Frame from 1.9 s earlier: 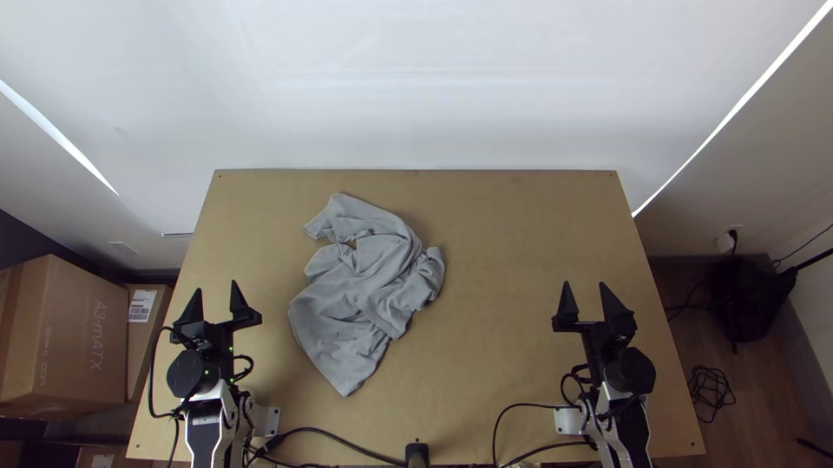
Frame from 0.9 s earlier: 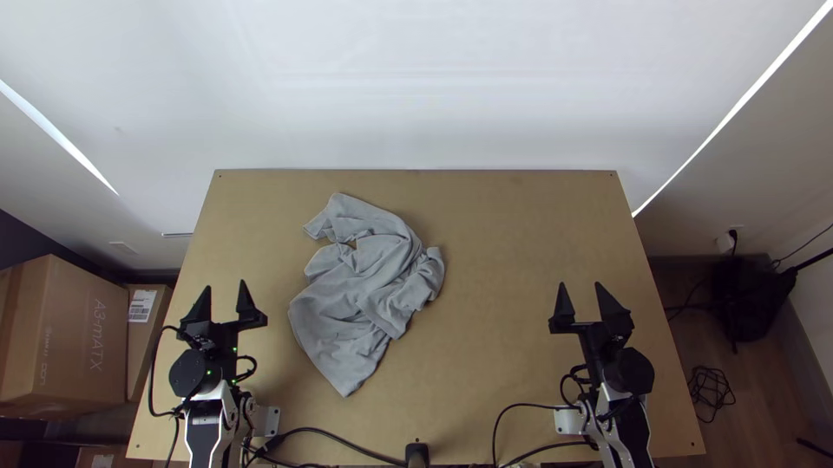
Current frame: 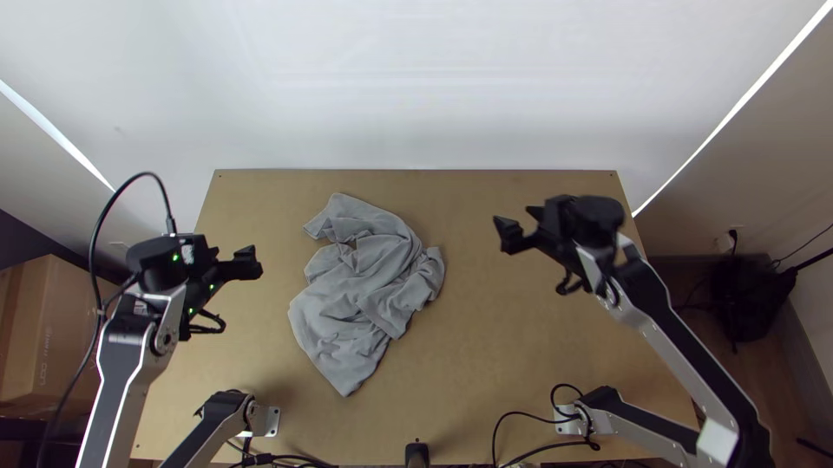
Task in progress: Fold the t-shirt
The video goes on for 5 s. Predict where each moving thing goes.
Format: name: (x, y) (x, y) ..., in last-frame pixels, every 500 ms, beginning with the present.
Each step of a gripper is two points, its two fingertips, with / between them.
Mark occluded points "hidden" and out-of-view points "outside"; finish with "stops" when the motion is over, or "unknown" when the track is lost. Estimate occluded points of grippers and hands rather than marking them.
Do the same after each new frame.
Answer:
grey t-shirt: (363, 290) (363, 290) (363, 290) (365, 289) (367, 289) (372, 289) (375, 289) (383, 287) (389, 285) stops
robot's left gripper: (223, 250)/(266, 249) (240, 260)/(281, 259) (245, 272)/(285, 270) (254, 280)/(292, 280) (290, 306)/(323, 318) (297, 270)/(329, 277) (301, 267)/(333, 272) (304, 265)/(335, 270) (304, 273)/(335, 278) (319, 266)/(350, 271) (326, 263)/(356, 268)
robot's right gripper: (488, 216)/(525, 206) (426, 244)/(458, 238) (387, 210)/(416, 207) (379, 223)/(408, 220) (399, 228)/(428, 226) (410, 223)/(441, 219) (416, 226)/(446, 223) (423, 219)/(454, 217) (432, 221)/(464, 219) stops

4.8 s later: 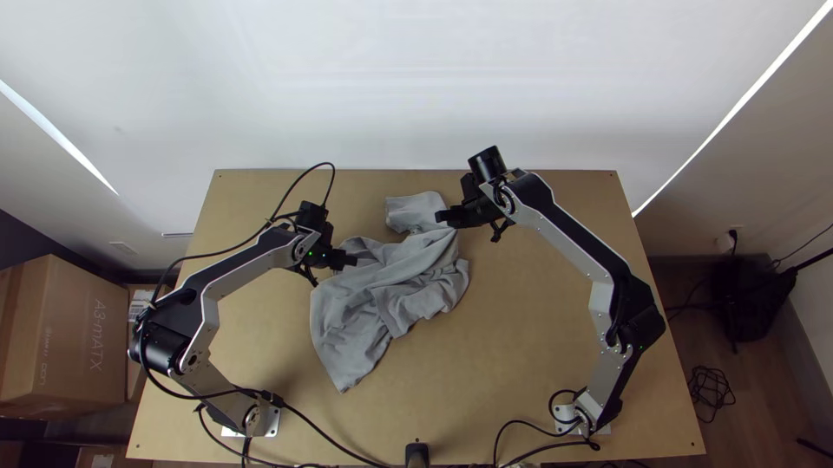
grey t-shirt: (389, 286) (389, 274) (392, 196) (405, 220) (418, 244) (431, 268) stops
robot's left gripper: (326, 264)/(356, 269) (299, 229)/(331, 230) (241, 132)/(283, 132) (264, 216)/(303, 223) (295, 287)/(328, 300) (296, 289)/(328, 303) (292, 288)/(325, 300) stops
robot's right gripper: (430, 223)/(461, 220) (448, 209)/(481, 208) (472, 126)/(513, 124) (494, 212)/(535, 208) (487, 307)/(522, 298) (504, 261)/(538, 262) (485, 233)/(518, 235) (494, 244)/(527, 246) (492, 258)/(525, 258) (472, 324)/(504, 307) (501, 266)/(536, 264)

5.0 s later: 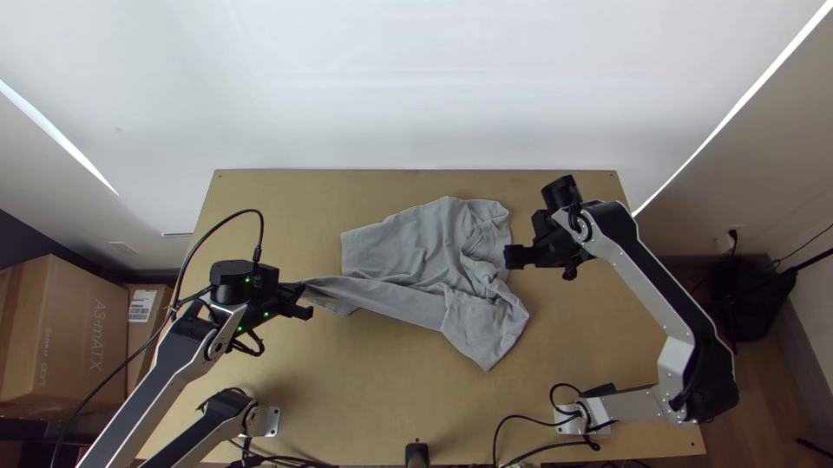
grey t-shirt: (433, 273) (433, 273) (434, 271) (434, 268) (432, 256) (419, 206) (414, 170) (432, 188) (440, 299) (423, 361) (420, 346)
robot's left gripper: (291, 284)/(324, 296) (291, 282)/(324, 294) (291, 282)/(324, 294) (288, 281)/(321, 292) (276, 257)/(311, 264) (235, 198)/(276, 201) (191, 130)/(240, 135) (105, 111)/(165, 117) (39, 217)/(88, 230) (236, 276)/(271, 277) (277, 254)/(307, 250)
robot's right gripper: (501, 266)/(536, 264) (517, 302)/(550, 287) (508, 311)/(538, 292) (511, 300)/(543, 284) (527, 235)/(565, 230) (559, 151)/(600, 157) (589, 54)/(635, 65) (724, 39)/(775, 61) (825, 184)/outside (567, 241)/(606, 247) (520, 235)/(552, 240)

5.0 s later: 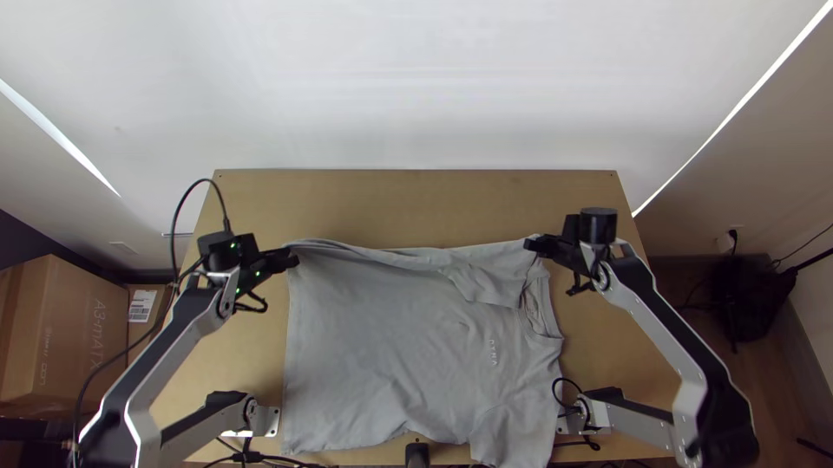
grey t-shirt: (420, 346) (415, 304) (413, 279) stops
robot's left gripper: (277, 254)/(307, 250) (283, 210)/(311, 203) (288, 191)/(315, 183) (284, 180)/(311, 173) (248, 176)/(279, 168) (240, 200)/(273, 194) (248, 204)/(280, 198) (251, 210)/(283, 204) (266, 305)/(296, 318) (266, 343)/(297, 355) (269, 352)/(300, 362)
robot's right gripper: (520, 235)/(552, 240) (505, 197)/(534, 204) (500, 168)/(528, 175) (514, 162)/(543, 170) (545, 204)/(582, 216) (540, 310)/(576, 318) (519, 314)/(553, 319) stops

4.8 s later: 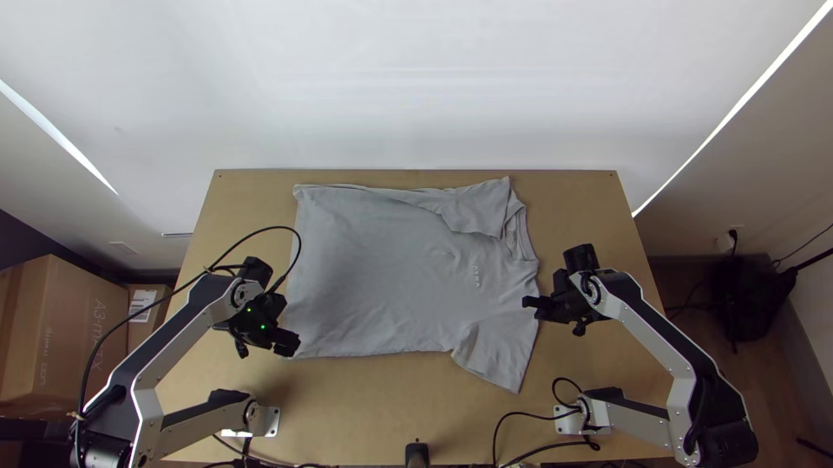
grey t-shirt: (413, 274) (414, 271) (415, 268) (409, 231) (407, 184) (381, 172) (389, 229) (406, 300) (416, 342) (420, 319) (423, 292)
robot's left gripper: (269, 349)/(300, 360) (270, 351)/(302, 361) (267, 329)/(298, 336) (249, 231)/(287, 234) (193, 142)/(240, 141) (65, 108)/(129, 102) outside (183, 229)/(232, 232) (265, 241)/(300, 242) (289, 215)/(319, 212) (289, 191)/(317, 186)
robot's right gripper: (518, 312)/(551, 318) (520, 309)/(552, 315) (531, 302)/(563, 310) (537, 233)/(573, 238) (561, 121)/(599, 131) (641, 62)/(687, 75) (802, 141)/outside (555, 208)/(592, 211) (507, 228)/(537, 234) (503, 207)/(532, 215) (503, 175)/(530, 183)

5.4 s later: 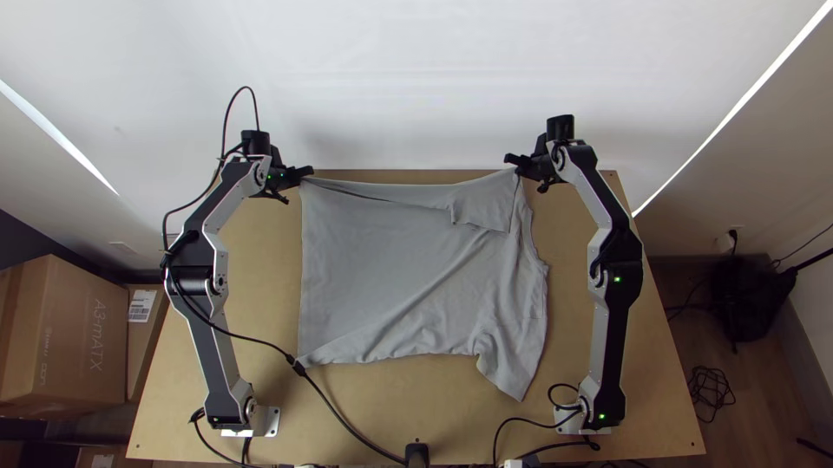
grey t-shirt: (424, 273) (424, 277) (425, 285) stops
robot's left gripper: (289, 185)/(317, 177) (284, 194)/(311, 183) (283, 225)/(310, 215) (287, 247)/(314, 239) (284, 257)/(312, 249) (251, 249)/(281, 240) (252, 242)/(283, 236) (256, 242)/(287, 236) (273, 316)/(304, 330) (274, 358)/(302, 379) (285, 362)/(313, 380)
robot's right gripper: (502, 164)/(529, 173) (511, 179)/(540, 189) (517, 198)/(547, 207) (516, 229)/(545, 238) (519, 241)/(549, 250) (537, 282)/(570, 294) (535, 327)/(569, 336) (523, 332)/(556, 337) (524, 328)/(557, 333) (542, 323)/(542, 323) (540, 322)/(544, 323)

